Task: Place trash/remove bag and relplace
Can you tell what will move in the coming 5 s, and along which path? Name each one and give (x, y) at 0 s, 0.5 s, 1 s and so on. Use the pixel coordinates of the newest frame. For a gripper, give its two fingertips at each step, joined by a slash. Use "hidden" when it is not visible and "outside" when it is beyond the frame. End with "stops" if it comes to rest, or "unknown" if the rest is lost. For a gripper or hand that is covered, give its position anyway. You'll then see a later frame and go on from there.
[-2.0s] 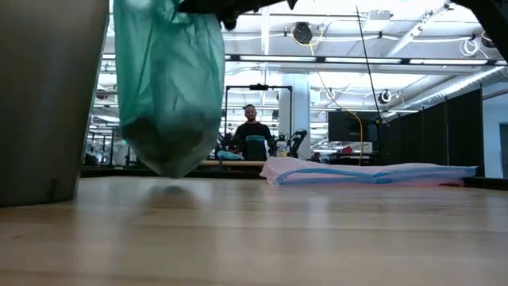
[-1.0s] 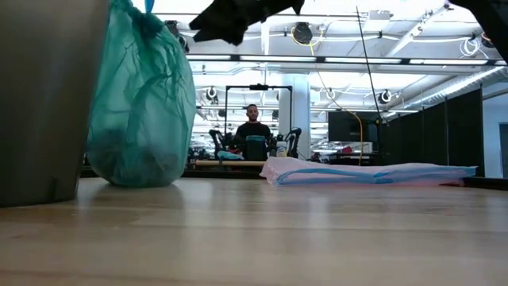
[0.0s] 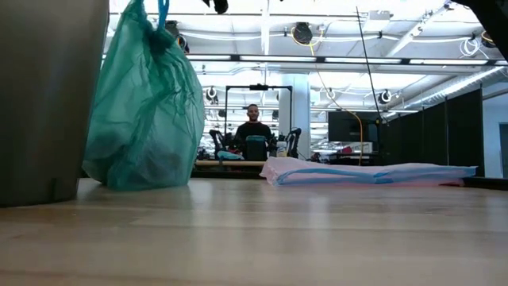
green trash bag: (143, 105) (145, 104) (151, 102) (156, 99) (159, 99) (161, 102) (178, 97) (181, 113) (180, 118) stops
right gripper: outside outside outside (171, 2)/(174, 2) (167, 1)/(171, 2) (165, 2)/(169, 4) (174, 1)/(177, 2) (164, 24)/(167, 25) (169, 7)/(173, 8) outside outside

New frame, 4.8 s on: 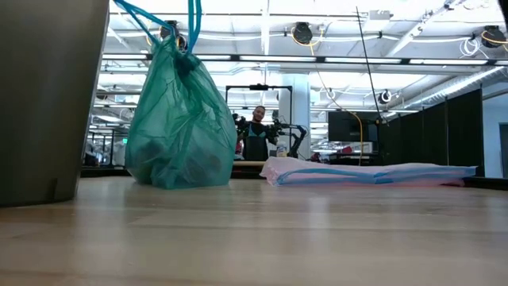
green trash bag: (180, 118) (180, 118) (178, 118) (175, 117) (173, 117) (141, 120) (135, 121) stops
dark gray trash bin: (44, 99) (44, 99) (44, 99) (44, 99) (44, 99) (44, 99) (44, 99) (44, 99) (44, 99) (44, 99) (55, 98)
right gripper: outside (242, 75)/(245, 72) (213, 105)/(216, 103) (203, 133)/(206, 131) (199, 160)/(202, 156) (154, 154)/(159, 152) (162, 123)/(165, 120) outside outside outside (124, 20)/(130, 16)

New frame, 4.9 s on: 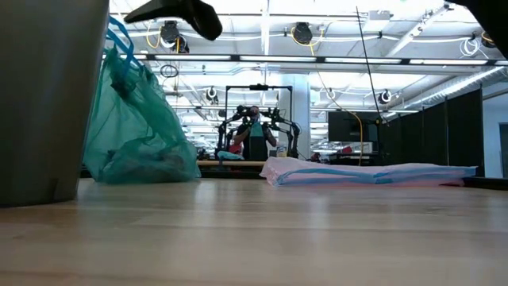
dark gray trash bin: (44, 99) (96, 95) (148, 90) (185, 90) (199, 98) (212, 106) stops
right gripper: (124, 20)/(130, 16) outside outside outside outside outside outside (327, 33)/(324, 29) (347, 83)/(343, 79) (366, 143)/(362, 138) (357, 168)/(354, 163)
left gripper: outside outside outside (52, 17)/(60, 13) outside outside outside (118, 16)/(121, 13) (118, 23)/(121, 20) (119, 30)/(122, 27) (119, 32)/(122, 29)

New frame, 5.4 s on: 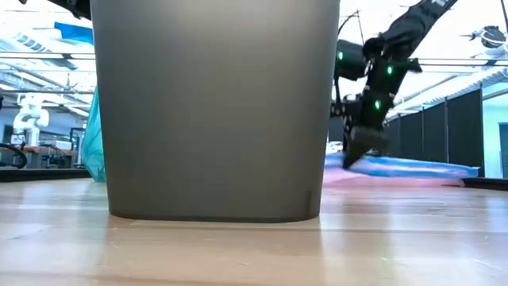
pink bag with blue drawstring: (367, 170) (355, 115) (344, 61) (337, 28) hidden hidden hidden (351, 5) (355, 11) (357, 19) (356, 21)

